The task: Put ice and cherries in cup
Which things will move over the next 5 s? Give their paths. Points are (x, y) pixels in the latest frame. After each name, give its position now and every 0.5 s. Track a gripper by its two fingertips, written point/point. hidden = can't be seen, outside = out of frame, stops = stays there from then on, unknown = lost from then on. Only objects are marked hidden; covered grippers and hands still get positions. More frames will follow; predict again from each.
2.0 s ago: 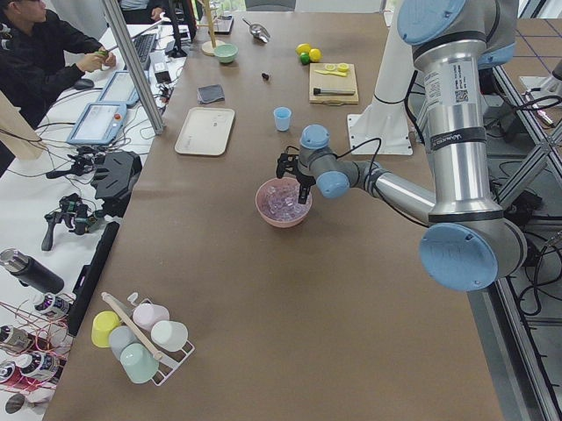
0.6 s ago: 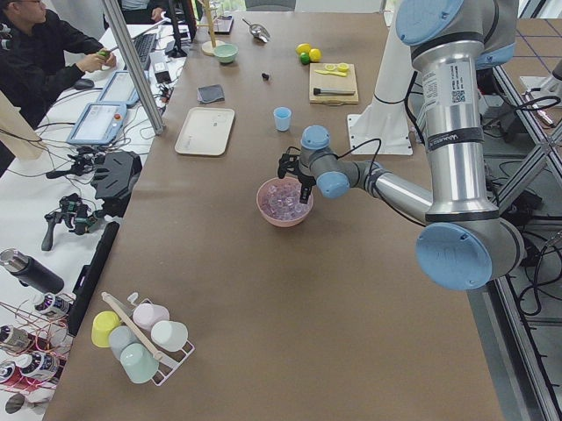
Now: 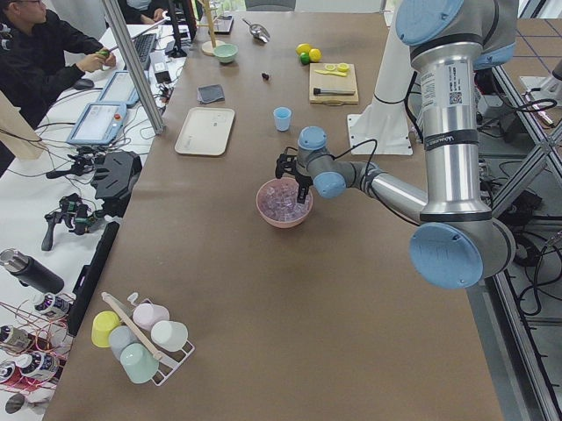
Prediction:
clear ice cube: (300, 204) (301, 205) (301, 206) (302, 206) (303, 205) (304, 203) (304, 200) (304, 197) (299, 192) (278, 175) (268, 141)
robot's left gripper: (301, 203)/(304, 191) (301, 203)/(303, 192) (301, 205)/(304, 194) (302, 204)/(305, 192) (303, 206)/(305, 191) (304, 205)/(305, 189) (304, 201)/(304, 193) (303, 197)/(304, 192) (299, 194)/(300, 188) (278, 178)/(279, 172) (263, 124)/(264, 118)

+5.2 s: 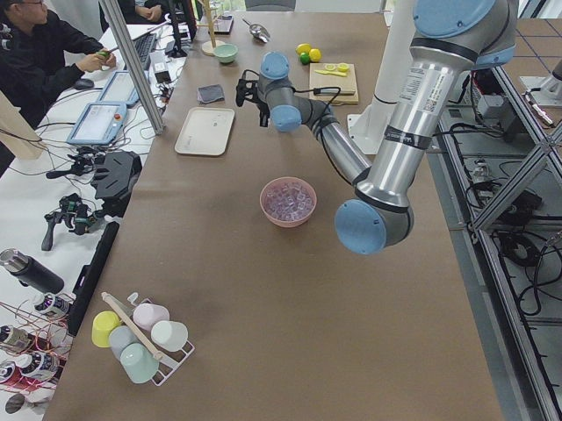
clear ice cube: (263, 125) (279, 108) (282, 111) hidden hidden hidden hidden hidden hidden hidden hidden
robot's left gripper: (270, 110)/(270, 105) (278, 105)/(278, 101) (280, 112)/(281, 107) (280, 112)/(281, 102) (270, 106)/(272, 89) (250, 114)/(254, 96) (239, 119)/(244, 102) stops
robot's right gripper: outside outside outside outside (277, 4)/outside (272, 31)/(270, 24) (271, 58)/(269, 51) (269, 73)/(266, 65) (266, 79)/(264, 70) stops

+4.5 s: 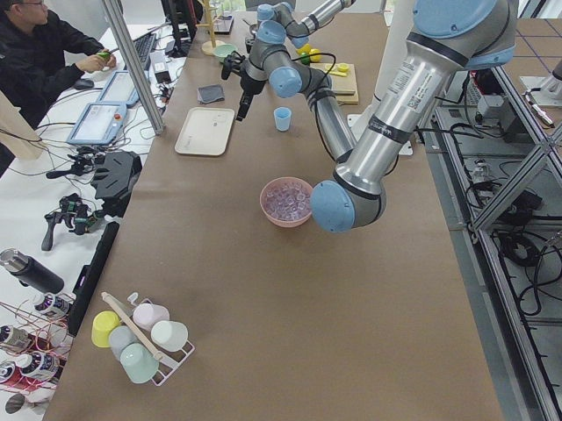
robot's right gripper: (267, 79)/(265, 71) (267, 79)/(266, 74) (266, 77)/(266, 76) (263, 71)/(263, 70) (260, 73)/(260, 72) (270, 95)/(270, 94) (279, 105)/(279, 104) (283, 108)/(283, 107) (287, 111)/(287, 110) (282, 104)/(281, 99) (269, 77)/(269, 73)

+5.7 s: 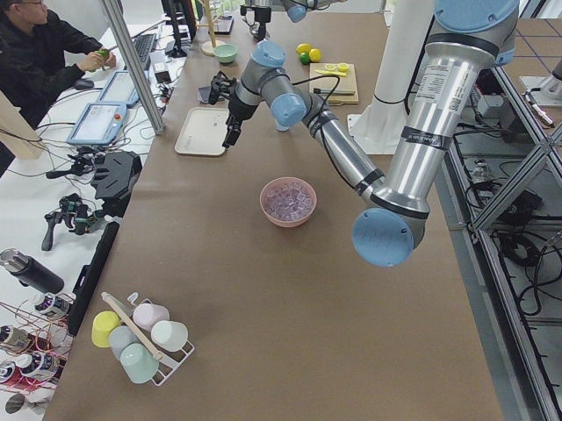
robot's left gripper: (225, 144)/(229, 125) (213, 186)/(218, 164) (212, 249)/(222, 221) (223, 284)/(234, 254) (223, 298)/(233, 267) (225, 295)/(233, 264) (227, 293)/(234, 262) (227, 293)/(234, 262) (227, 293)/(235, 262) (229, 295)/(236, 264) (234, 300)/(240, 268)
robot's right gripper: (261, 54)/(262, 50) (264, 39)/(263, 33) (276, 14)/(274, 5) outside outside outside outside (284, 5)/outside stops

